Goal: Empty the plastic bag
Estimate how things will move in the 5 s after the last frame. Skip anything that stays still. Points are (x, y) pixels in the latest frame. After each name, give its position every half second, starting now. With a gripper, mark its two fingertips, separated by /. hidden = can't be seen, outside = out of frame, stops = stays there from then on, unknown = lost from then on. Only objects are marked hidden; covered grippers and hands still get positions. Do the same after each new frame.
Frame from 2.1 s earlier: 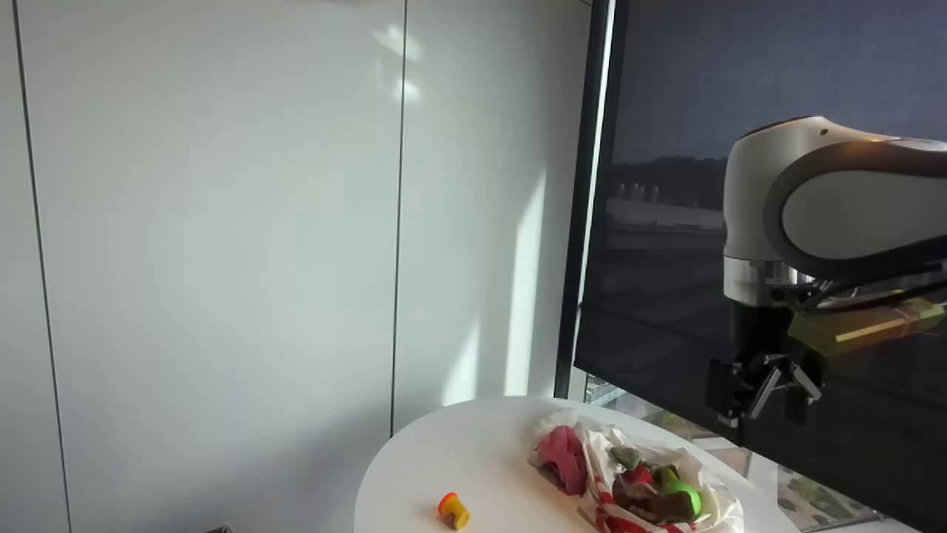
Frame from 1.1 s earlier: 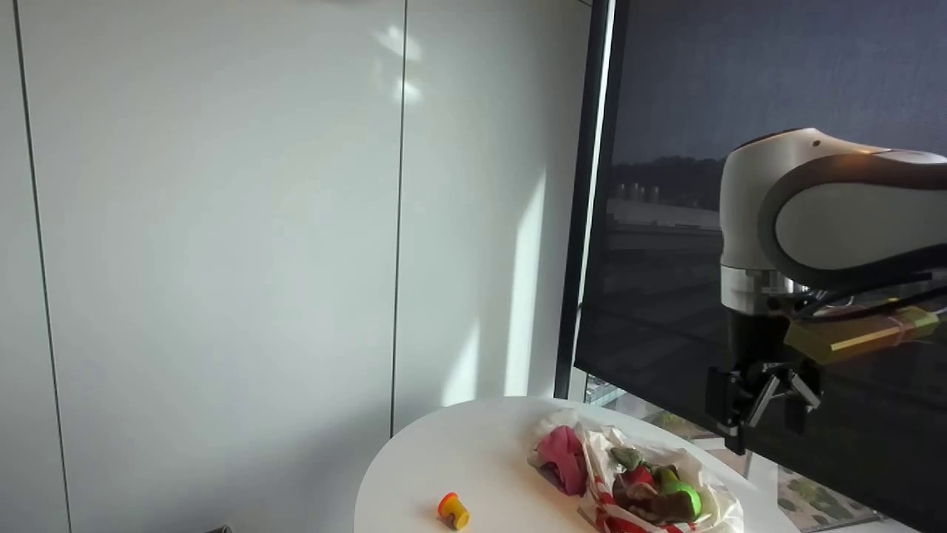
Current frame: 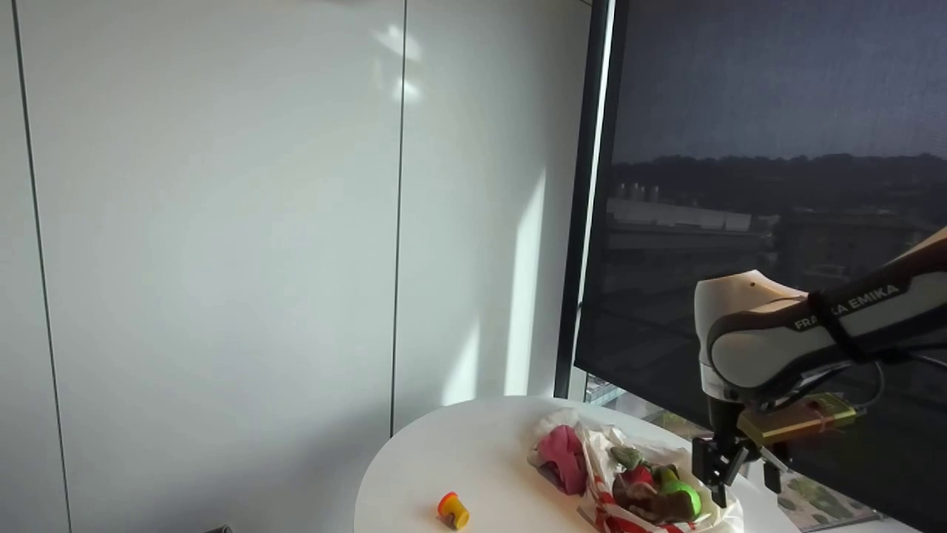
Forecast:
brown plush toy: (656, 503) (656, 503) (656, 503) (658, 500) (661, 497) (663, 491) (668, 442) (665, 413) (614, 431) hidden (589, 524)
gripper: (771, 487)/(722, 502) (741, 528)/outside (704, 521)/outside (692, 503)/(657, 519) (685, 514)/(671, 520) (690, 492)/(680, 495) (699, 449)/(688, 450) (705, 424)/(693, 423) (640, 452)/(629, 452) outside outside

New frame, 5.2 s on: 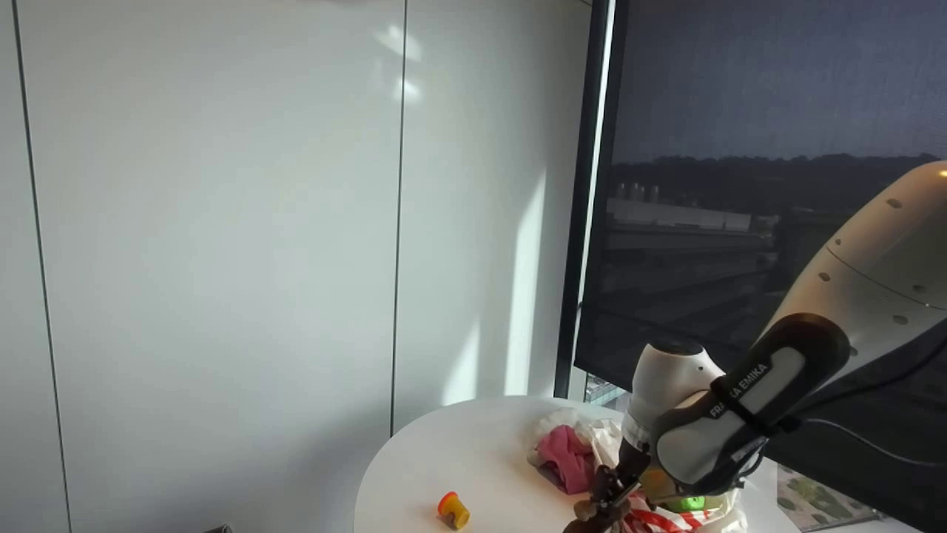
bright green apple: (682, 496) (682, 496) (682, 496) (685, 497) (688, 499) (676, 474) (657, 457) (647, 493) (636, 528) (621, 522) (605, 512)
gripper: (647, 506)/(605, 513) (687, 480)/(643, 478) (699, 481)/(655, 473) (710, 492)/(666, 481) (706, 499)/(670, 490) (694, 469)/(660, 462) (676, 452)/(639, 447) (660, 532)/(622, 530) outside (628, 502)/(595, 510) (617, 499)/(586, 508)

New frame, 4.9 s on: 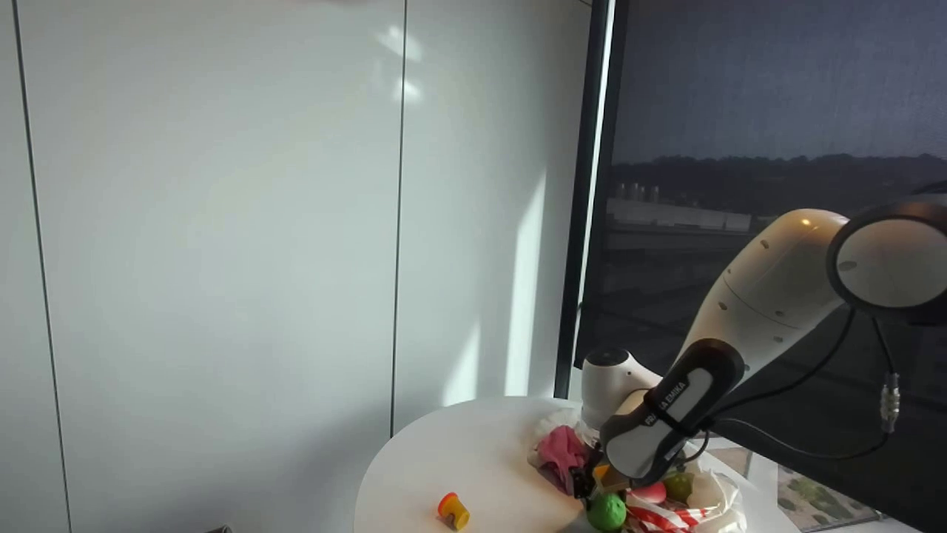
bright green apple: (607, 511) (591, 518) (588, 515) stops
gripper: (619, 497)/(587, 506) (610, 502)/(574, 513) (635, 457)/(594, 460) (709, 471)/(665, 469) (696, 493)/(654, 487) (685, 489)/(645, 480) (669, 477)/(631, 466) (661, 478)/(624, 464) (659, 485)/(627, 473) (649, 485)/(638, 481) (667, 476)/(659, 474)

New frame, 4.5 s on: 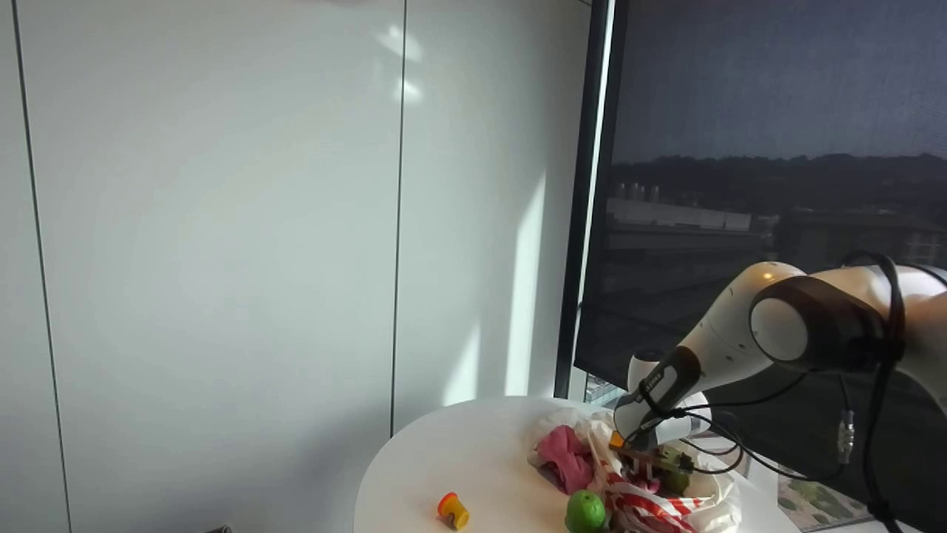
red plush radish with green leaves: (644, 475) (658, 468) (642, 456) (611, 461) (562, 503) (531, 532) (522, 532) stops
gripper: (648, 485)/(639, 482) (668, 474)/(660, 473) (664, 443)/(656, 442) (633, 462)/(625, 462) outside outside (628, 486)/(587, 493) (674, 449)/(632, 448) (691, 462)/(649, 461) (698, 475)/(657, 471) (703, 481)/(662, 474)

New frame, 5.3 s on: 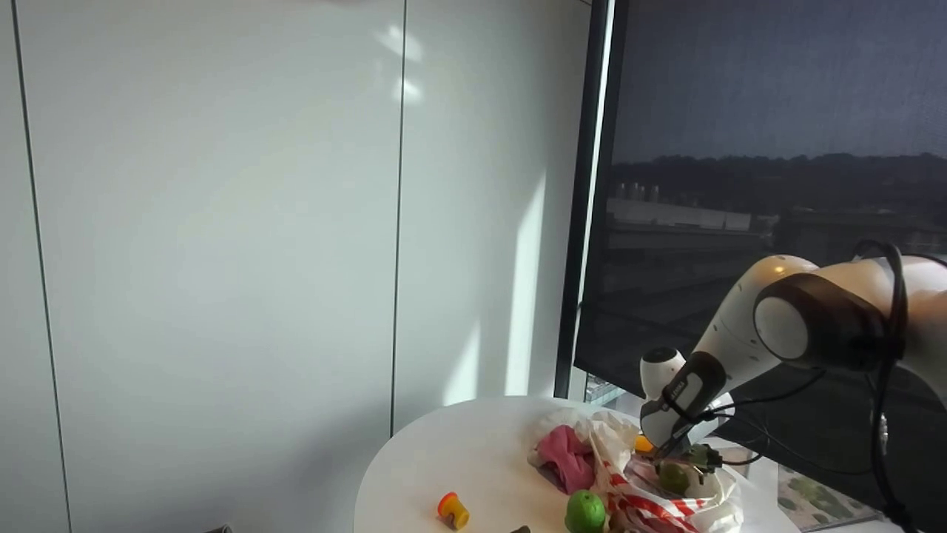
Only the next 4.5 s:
dark green round fruit: (673, 480) (673, 480) (671, 478) (664, 468) (663, 452) (645, 475) (607, 511) (580, 513) (572, 508) (569, 509)
gripper: (700, 480)/(660, 472) (693, 480)/(654, 470) (687, 482)/(658, 473) (678, 473)/(650, 465) (677, 453)/(646, 449) (667, 467)/(633, 471) (621, 520)/outside (585, 498)/(559, 514) (583, 506)/(559, 522) (578, 495)/(549, 515)

